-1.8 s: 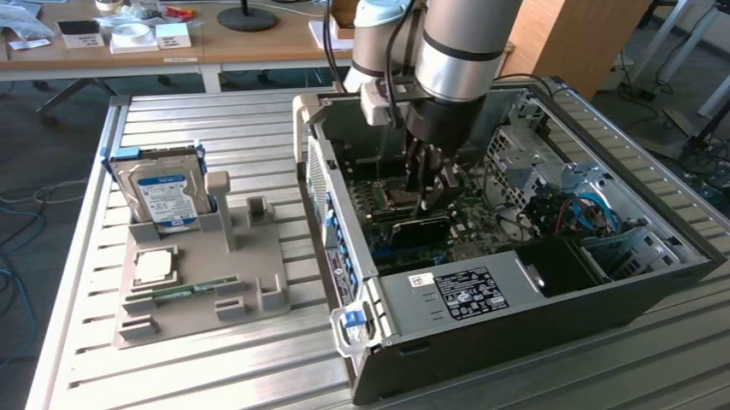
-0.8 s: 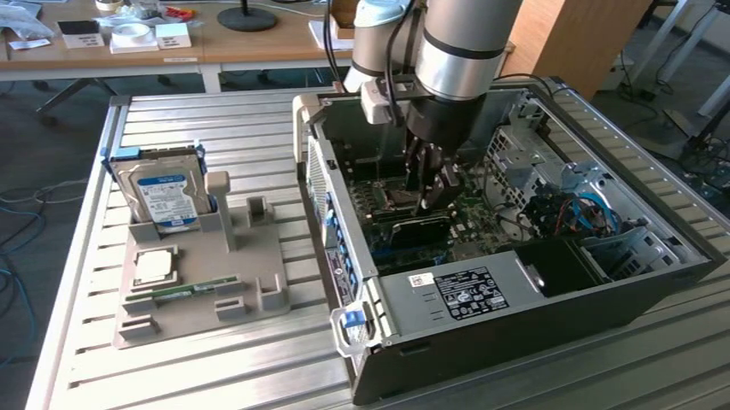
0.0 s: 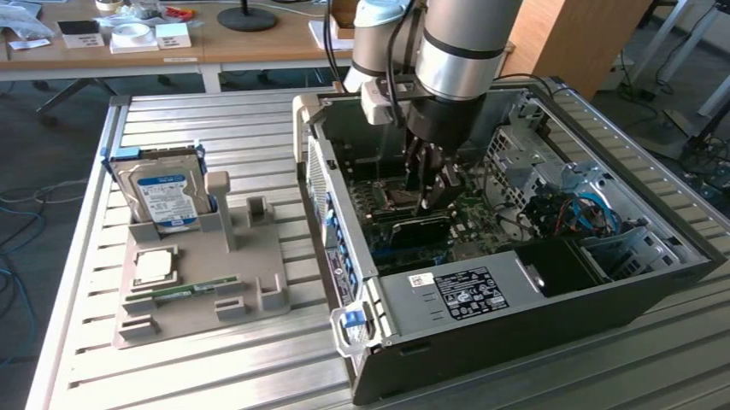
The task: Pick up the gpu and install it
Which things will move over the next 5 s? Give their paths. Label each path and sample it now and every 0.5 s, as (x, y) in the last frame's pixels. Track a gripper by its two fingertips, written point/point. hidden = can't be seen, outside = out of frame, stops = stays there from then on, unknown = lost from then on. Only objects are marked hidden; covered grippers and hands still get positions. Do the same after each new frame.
gripper: (412, 191)/(423, 214) (412, 191)/(423, 214) (413, 189)/(423, 212) (414, 187)/(424, 210) (414, 186)/(424, 210) (414, 186)/(424, 210) (414, 188)/(423, 209) (416, 193)/(421, 204) stops

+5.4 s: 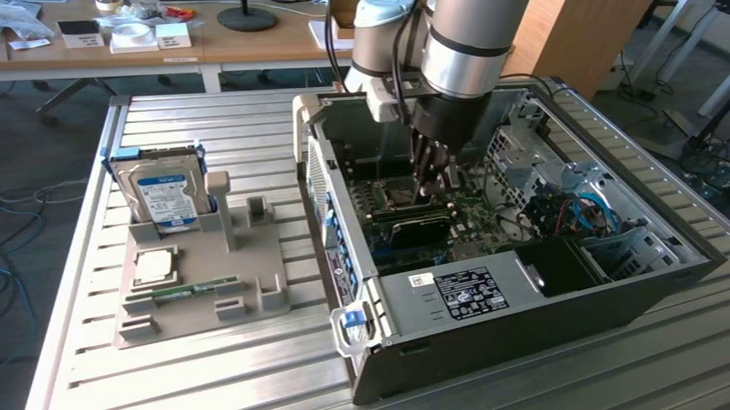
gripper: (421, 202)/(421, 202) (419, 205)/(419, 206) (416, 208)/(416, 209) (416, 209)/(416, 209) (412, 212)/(412, 212) (411, 215)/(412, 215) stops

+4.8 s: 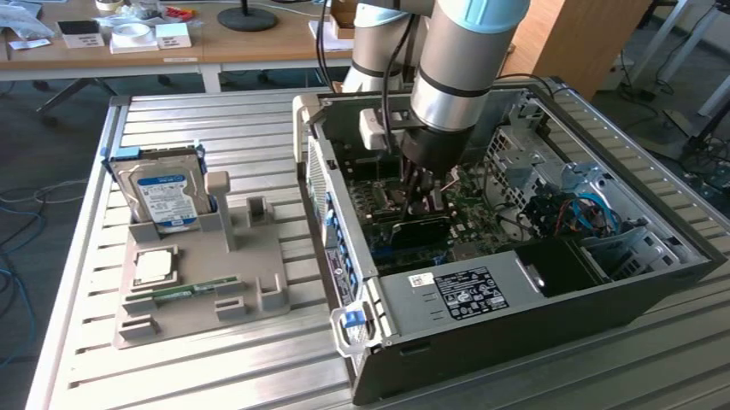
gripper: (409, 218)/(410, 218) (409, 218)/(409, 218) (409, 218)/(409, 219) (409, 219)/(409, 219) (409, 219)/(409, 219) (408, 220)/(408, 220) (408, 220)/(408, 220) (409, 217)/(409, 217) (411, 212)/(411, 212) (412, 205)/(412, 205) (414, 199)/(414, 199)

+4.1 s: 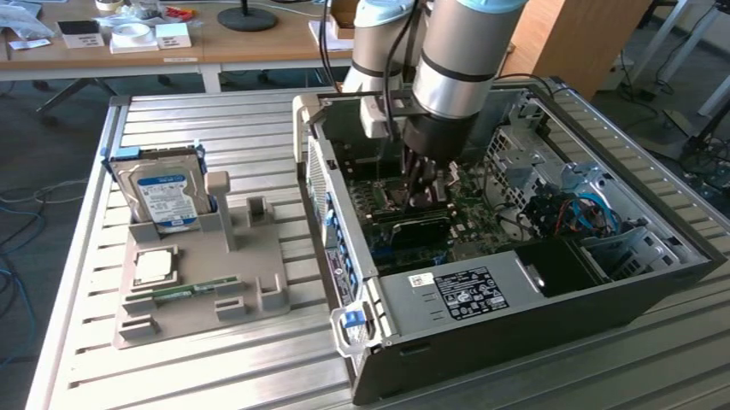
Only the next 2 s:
gripper: (411, 210)/(411, 210) (413, 204)/(413, 204) (414, 198)/(414, 198) stops

